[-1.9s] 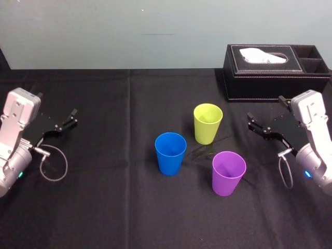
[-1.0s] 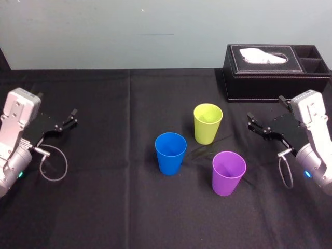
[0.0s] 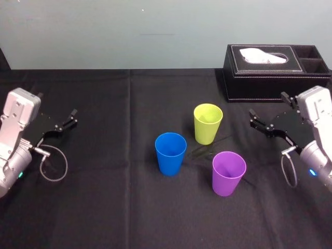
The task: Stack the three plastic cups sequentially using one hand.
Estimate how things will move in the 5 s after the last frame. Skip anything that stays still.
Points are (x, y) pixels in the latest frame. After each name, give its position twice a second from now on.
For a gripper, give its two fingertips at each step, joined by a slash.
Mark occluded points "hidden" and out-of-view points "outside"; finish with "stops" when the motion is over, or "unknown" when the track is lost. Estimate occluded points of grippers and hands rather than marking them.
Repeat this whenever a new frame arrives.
robot's right gripper: (252, 110)/(281, 95) (262, 112)/(292, 95) (267, 134)/(294, 113) (267, 159)/(289, 136) (255, 174)/(275, 150) (247, 189)/(265, 162) (235, 190)/(254, 164) (228, 187)/(247, 162) (222, 183)/(241, 159) (218, 181)/(237, 157) (219, 180)/(237, 158)

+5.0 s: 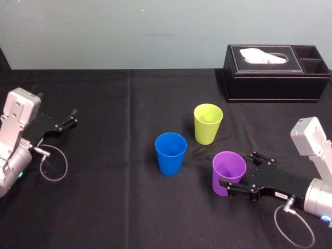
purple plastic cup: (228, 173) (228, 172) (228, 172) (220, 150) (213, 127) (198, 118) (182, 120) (175, 126) (174, 129) (174, 132) (173, 136)
robot's right gripper: (219, 180)/(237, 158) (221, 177)/(235, 159) (221, 177)/(235, 160) (228, 147)/(245, 131) (211, 125)/(228, 108) (188, 121)/(205, 103) (173, 125)/(189, 106) (166, 132)/(182, 113) (165, 135)/(181, 116) (166, 136)/(181, 117) (167, 140)/(182, 122)

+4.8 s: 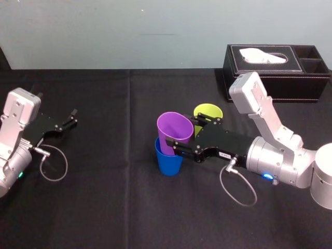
purple plastic cup: (174, 134) (173, 139) (172, 145) (171, 150) stops
robot's right gripper: (166, 139)/(182, 120) (166, 141)/(182, 122) (165, 143)/(184, 121) (164, 144)/(185, 119) (176, 136)/(199, 111) (210, 125)/(235, 105) (220, 137)/(244, 120) (212, 144)/(234, 127) (205, 140)/(227, 124) (202, 136)/(224, 120) (198, 133)/(219, 118)

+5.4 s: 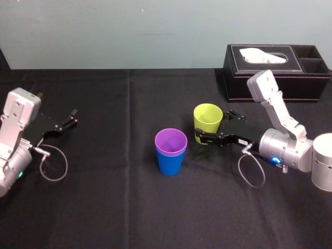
lime green plastic cup: (208, 123) (207, 123) (207, 123) (210, 119) (217, 109) (209, 101) (187, 109) (176, 117) (173, 123) (172, 128) (172, 132)
robot's right gripper: (196, 131)/(216, 115) (195, 129)/(216, 113) (198, 127)/(213, 115) (198, 126)/(213, 115) (207, 112)/(224, 100) (199, 107)/(216, 92) (177, 117)/(193, 99) (167, 125)/(182, 106) (164, 131)/(179, 113) (163, 135)/(177, 118) (163, 137)/(177, 120)

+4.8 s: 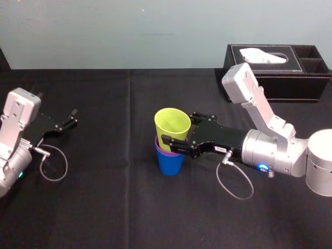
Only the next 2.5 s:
lime green plastic cup: (172, 130) (172, 134) (171, 146) stops
robot's right gripper: (163, 137)/(177, 120) (162, 139)/(179, 118) (161, 140)/(181, 116) (174, 126)/(196, 104) (211, 114)/(236, 96) (229, 122)/(255, 107)

